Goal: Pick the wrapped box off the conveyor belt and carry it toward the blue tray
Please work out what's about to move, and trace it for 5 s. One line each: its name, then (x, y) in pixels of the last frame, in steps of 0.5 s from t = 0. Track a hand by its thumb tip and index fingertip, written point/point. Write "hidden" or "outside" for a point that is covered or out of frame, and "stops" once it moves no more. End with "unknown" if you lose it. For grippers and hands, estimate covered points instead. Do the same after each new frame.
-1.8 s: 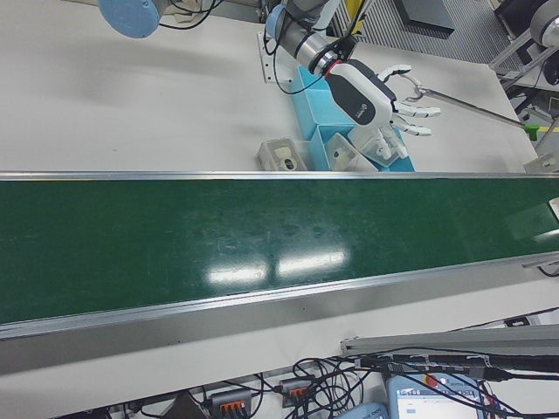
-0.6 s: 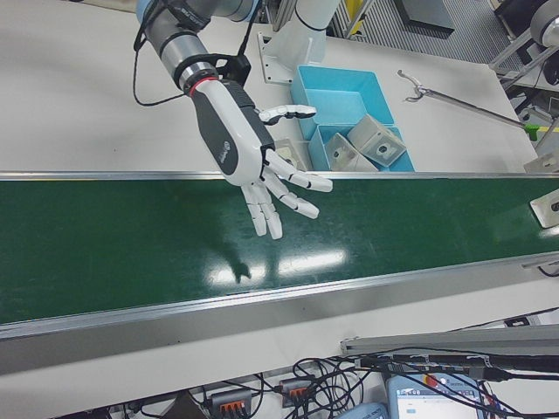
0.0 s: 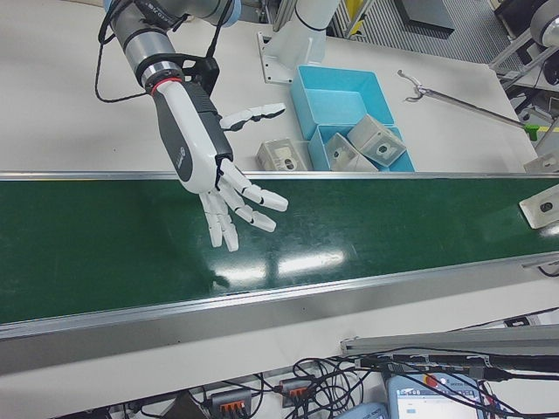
white plastic-wrapped box: (546, 205) (542, 204) (537, 204) (531, 204) (526, 204) (519, 205) (511, 205) (501, 206) (490, 206) (479, 206) (466, 207)
white five-fingered robot hand: (285, 107)/(287, 206) (297, 130)/(300, 228) (311, 139)/(318, 234) (325, 140)/(338, 227) (340, 141)/(359, 221) (346, 143)/(366, 219) (349, 144)/(369, 218) (351, 144)/(371, 217) (353, 144)/(374, 215) (355, 148)/(375, 218) (356, 154)/(375, 225)

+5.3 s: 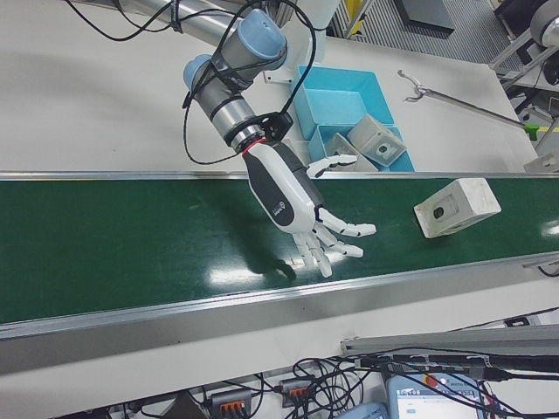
white plastic-wrapped box: (458, 208) (447, 208) (436, 208) (425, 209) (408, 209) (393, 209) (380, 209) (367, 209) (357, 207) (377, 177) (398, 146)
white five-fingered robot hand: (357, 159)/(376, 230) (358, 159)/(376, 229) (358, 159)/(376, 229) (358, 160)/(376, 229) (356, 163)/(375, 230) (355, 167)/(375, 231) (355, 169)/(375, 232) (355, 171)/(376, 233) (356, 178)/(376, 230) (376, 148)/(398, 198) (398, 117)/(421, 165)

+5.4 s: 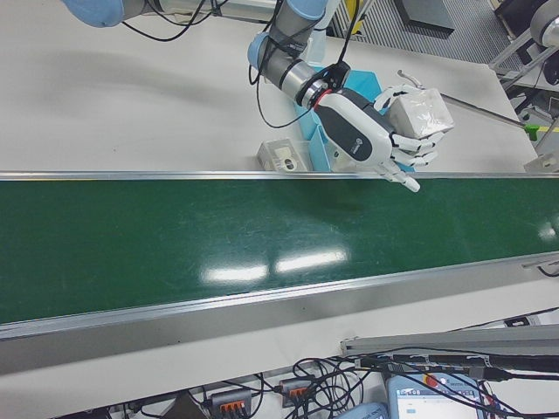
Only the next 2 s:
white plastic-wrapped box: (418, 118) (405, 115) (393, 112) (384, 110) (380, 110)
white five-fingered robot hand: (417, 89)/(442, 135) (413, 81)/(440, 128) (410, 73)/(437, 120) (408, 69)/(436, 114) (408, 70)/(435, 112)

